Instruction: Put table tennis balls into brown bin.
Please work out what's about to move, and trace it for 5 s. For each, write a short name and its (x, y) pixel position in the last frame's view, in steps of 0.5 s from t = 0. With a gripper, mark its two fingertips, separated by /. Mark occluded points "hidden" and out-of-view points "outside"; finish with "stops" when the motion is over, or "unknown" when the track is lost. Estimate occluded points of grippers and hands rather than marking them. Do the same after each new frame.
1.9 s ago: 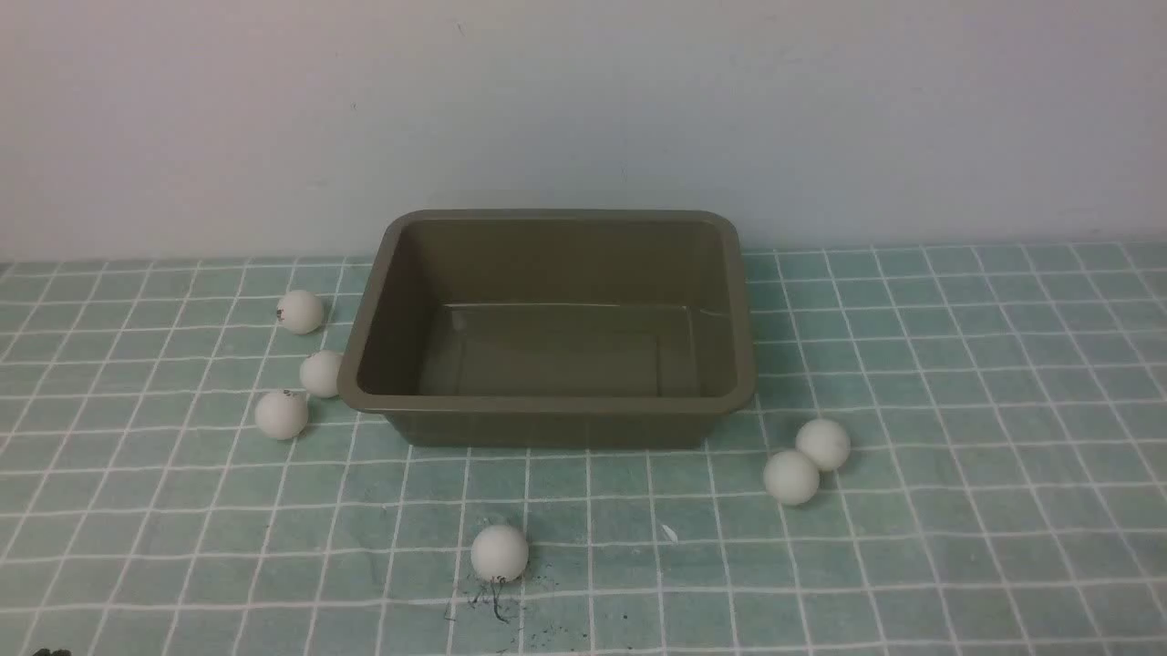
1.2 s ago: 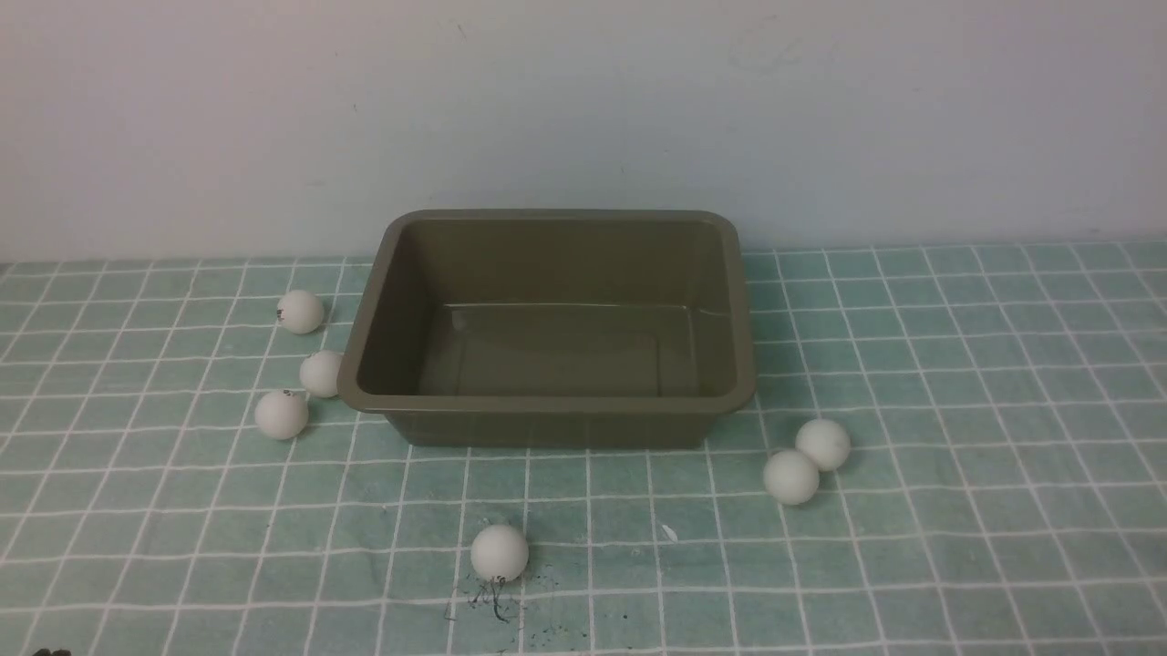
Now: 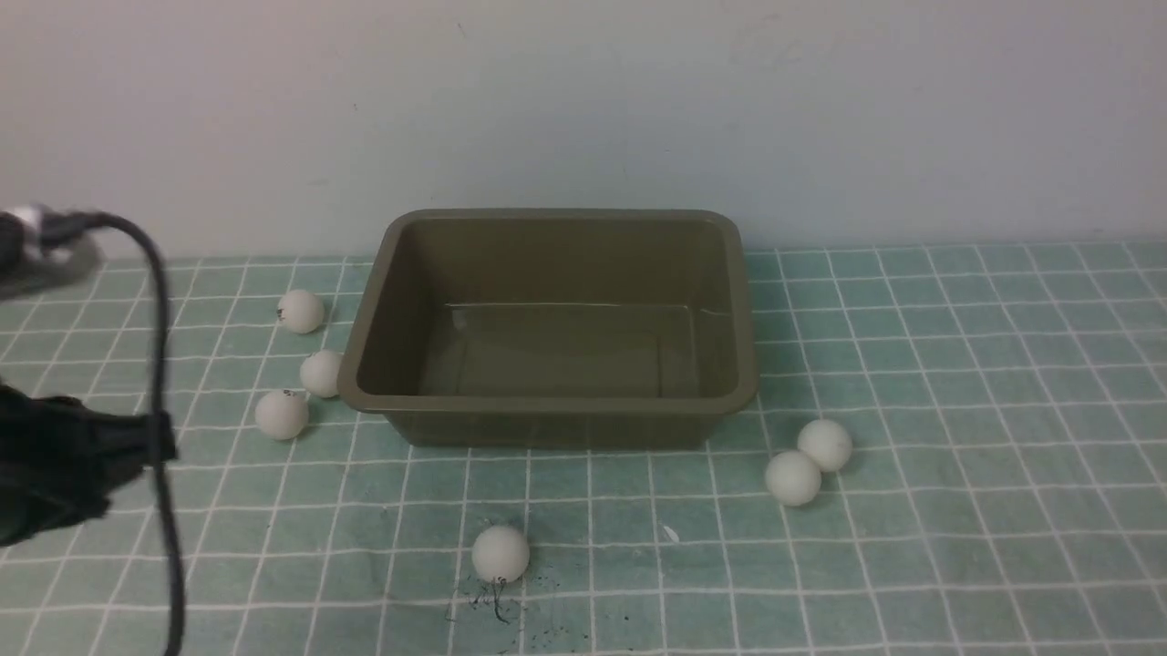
white table tennis ball: (281, 414) (281, 414) (281, 414) (336, 412) (428, 408) (520, 405) (576, 405) (625, 405) (638, 403) (616, 403) (616, 403)
white table tennis ball: (822, 445) (822, 445) (822, 445) (831, 432) (845, 410) (860, 389) (715, 319) (611, 330) (541, 327) (512, 331) (517, 362)
white table tennis ball: (325, 374) (325, 374) hidden hidden hidden (325, 374) (325, 374) (300, 260) (494, 288) (572, 381) (570, 380)
white table tennis ball: (791, 477) (791, 477) (791, 477) (788, 484) (783, 495) (778, 506) (772, 514) (771, 516) (772, 513) (754, 484) (651, 380)
robot's left gripper: (125, 450)/(125, 450) (245, 425)/(246, 425) (250, 401)/(311, 409) (249, 416)/(295, 422) (382, 282)/(429, 287) (302, 245)/(312, 244) (282, 352)/(333, 350) (277, 295)/(318, 294) (475, 279)/(525, 296) (234, 195)/(235, 195) (272, 290)/(332, 288)
robot's right gripper: outside outside outside (994, 343)/(1014, 341) (814, 399)/(880, 393) (816, 430)/(860, 432) (683, 237)/(733, 232) (883, 300)/(893, 297) (751, 481)/(823, 467) (736, 443)/(780, 432) (592, 208)/(665, 194)

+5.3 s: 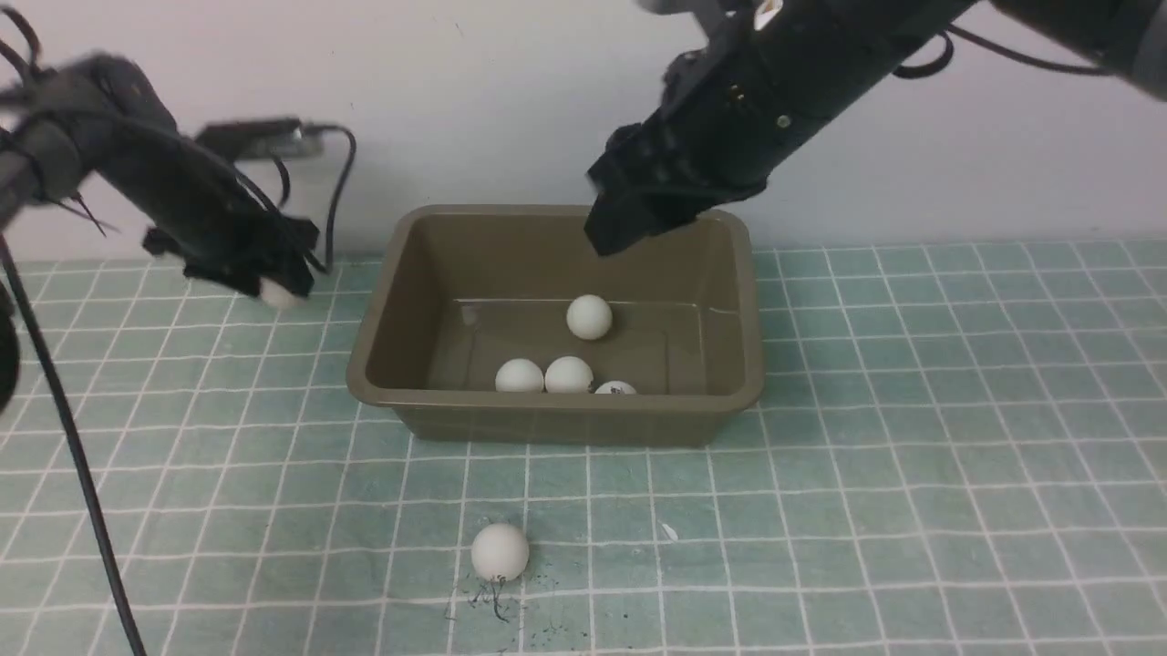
white table tennis ball: (589, 317) hidden (507, 301) (522, 304) (553, 307) (573, 309) (583, 310) stops
white table tennis ball: (283, 286) (397, 169) (451, 301) (455, 370) (437, 390) (436, 400) stops
white table tennis ball: (500, 552) (500, 552) hidden hidden (646, 327) (637, 307) stops
robot's left gripper: (270, 286)/(307, 286) (400, 154)/(435, 161) (403, 198)/(443, 204) (254, 62)/(254, 62) (140, 394)/(140, 394) outside (91, 598)/(91, 598) (59, 576)/(59, 576) outside stops
robot's right gripper: (601, 231)/(642, 218) (513, 502)/(532, 489) (483, 557)/(522, 532) (608, 222)/(657, 200) outside outside outside outside outside outside outside

